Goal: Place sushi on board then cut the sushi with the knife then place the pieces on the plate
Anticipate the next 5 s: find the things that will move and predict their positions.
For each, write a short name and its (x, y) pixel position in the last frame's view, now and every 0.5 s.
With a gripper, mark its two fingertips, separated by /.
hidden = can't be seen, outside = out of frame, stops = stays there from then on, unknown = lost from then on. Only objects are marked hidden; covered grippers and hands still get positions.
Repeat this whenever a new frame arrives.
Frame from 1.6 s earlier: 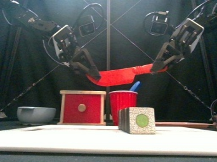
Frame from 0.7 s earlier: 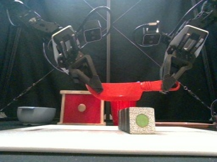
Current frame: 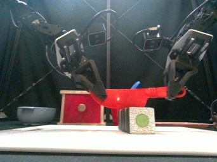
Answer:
red toy knife: (135, 97) (135, 103) (136, 109) (136, 110) (137, 102) (137, 94) (138, 91) (138, 95) (139, 100) (140, 109) (143, 115)
left gripper: (104, 99)/(101, 97) (104, 105)/(101, 103) (104, 111)/(101, 109) (105, 111)/(102, 109) (106, 103)/(103, 101) (107, 95)/(104, 93) (107, 92)/(104, 90) (106, 96)/(103, 94) (106, 102)/(102, 99) (105, 110)/(102, 107) (105, 116)/(102, 113)
right gripper: (170, 97)/(169, 99) (171, 104)/(170, 105) (173, 110)/(171, 111) (174, 111)/(172, 111) (174, 103)/(173, 104) (175, 95)/(173, 97) (176, 93)/(174, 94) (177, 97)/(175, 98) (179, 103)/(177, 104) (181, 112)/(179, 112) (185, 117)/(183, 117)

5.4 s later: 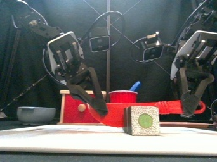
red toy knife: (143, 113) (143, 84) (144, 85) (145, 92) (145, 94) (145, 94) (147, 101) (149, 109) (152, 114) (155, 97) (169, 77)
toy sushi piece: (144, 121) (144, 121) (144, 121) (144, 121) (144, 121) (144, 121) (145, 121) (146, 121) (147, 121) (150, 121) (151, 121)
left gripper: (106, 115)/(102, 112) (109, 85)/(106, 83) (110, 86)/(106, 85) (107, 93)/(104, 91) (108, 95)/(104, 92) (108, 95)/(104, 92) (108, 102)/(104, 100) (108, 110)/(105, 107) (109, 116)/(105, 112) (111, 97)/(107, 95) (115, 70)/(112, 72)
right gripper: (188, 115)/(185, 116) (185, 86)/(182, 88) (190, 85)/(187, 87) (194, 95)/(191, 97) (194, 96)/(191, 98) (194, 96)/(191, 98) (198, 104)/(194, 106) (202, 113)/(198, 114) (207, 119)/(203, 119) (209, 102)/(205, 103) (209, 77)/(207, 80)

